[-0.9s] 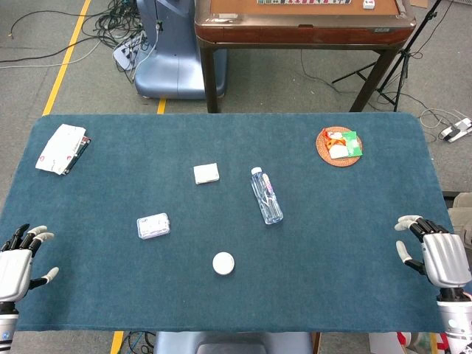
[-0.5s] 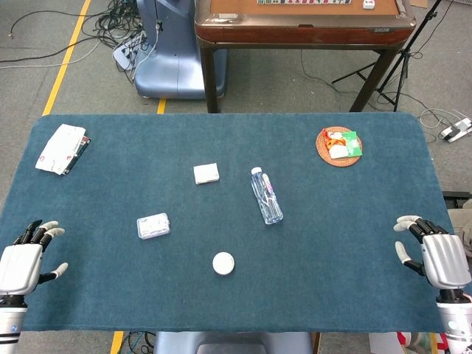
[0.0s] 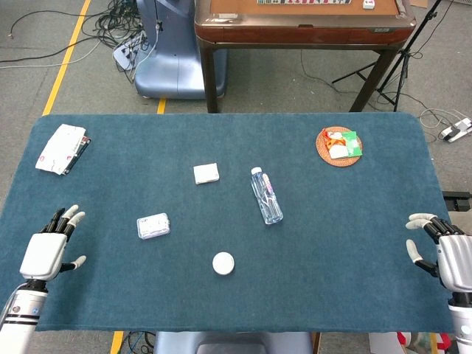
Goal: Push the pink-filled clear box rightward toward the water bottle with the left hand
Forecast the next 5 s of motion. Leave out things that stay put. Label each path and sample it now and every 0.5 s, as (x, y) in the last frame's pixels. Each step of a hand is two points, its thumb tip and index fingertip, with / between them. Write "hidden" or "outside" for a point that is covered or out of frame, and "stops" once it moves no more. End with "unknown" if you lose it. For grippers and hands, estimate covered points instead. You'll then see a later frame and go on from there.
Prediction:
pink-filled clear box: (153, 226) (153, 226) (153, 226) (153, 226) (153, 226) (156, 226) (170, 225) (192, 223) (209, 220) (219, 218) (219, 218)
left robot hand: (85, 257)/(84, 214) (91, 244)/(92, 198) (102, 235)/(105, 190) (110, 230)/(116, 186) (122, 228)/(128, 184) (136, 226)/(143, 183) (154, 226)/(164, 183) (176, 226)/(188, 183) (194, 223)/(208, 180) (201, 223)/(215, 178) (139, 236)/(150, 190)
right robot hand: (409, 241)/(406, 226) (411, 241)/(409, 226) (411, 241)/(409, 225) (413, 240)/(411, 225) (415, 240)/(413, 225) (418, 240)/(416, 224) (420, 239)/(419, 224) (422, 239)/(420, 223) (424, 239)/(422, 223) (421, 240)/(419, 224) (413, 246)/(415, 226)

